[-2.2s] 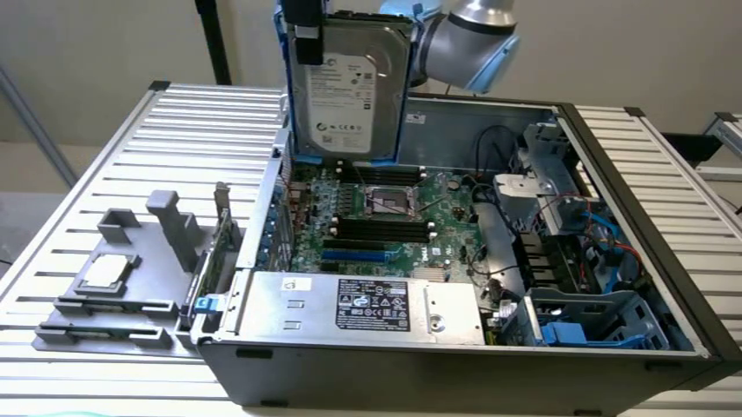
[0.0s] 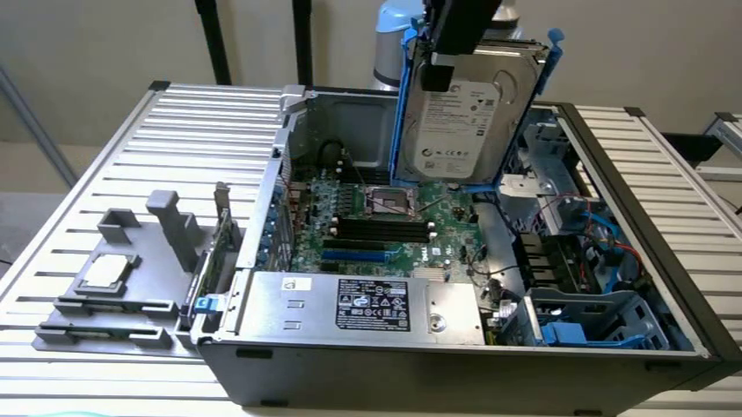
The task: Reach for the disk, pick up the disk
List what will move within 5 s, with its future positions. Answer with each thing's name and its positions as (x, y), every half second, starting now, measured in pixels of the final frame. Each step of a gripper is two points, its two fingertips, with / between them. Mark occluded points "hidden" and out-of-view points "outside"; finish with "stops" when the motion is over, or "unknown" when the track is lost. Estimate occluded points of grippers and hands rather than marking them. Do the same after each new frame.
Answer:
hard drive in blue caddy: (466, 115) (494, 123) (522, 130) (550, 138) (574, 146) (595, 153) (615, 161) (635, 168) (662, 177) (675, 195) (679, 208)
gripper: (460, 79)/(465, 96) (489, 86)/(495, 103) (519, 94)/(527, 112) (547, 103)/(556, 122) (570, 114)/(581, 134) (591, 124)/(603, 145) (616, 127)/(630, 150) (642, 137)/(659, 161) (673, 148)/(691, 173) (694, 164)/(715, 190) (693, 177)/(713, 203)

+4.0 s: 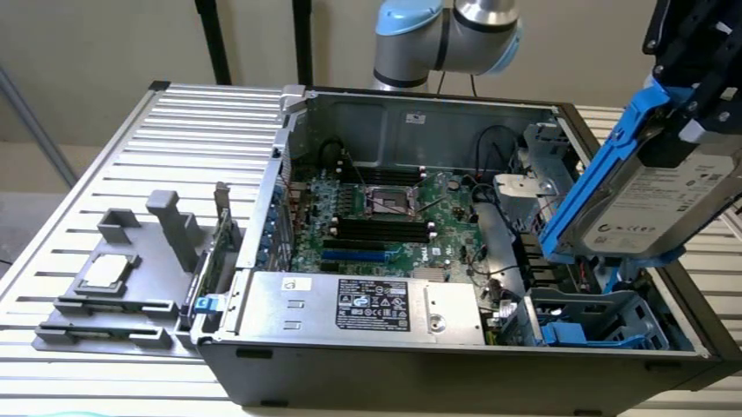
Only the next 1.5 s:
hard drive in blue caddy: (662, 177) (675, 195) (679, 208) (676, 217)
gripper: (673, 148)/(691, 173) (694, 164)/(715, 190) (693, 177)/(713, 203) (690, 184)/(710, 211)

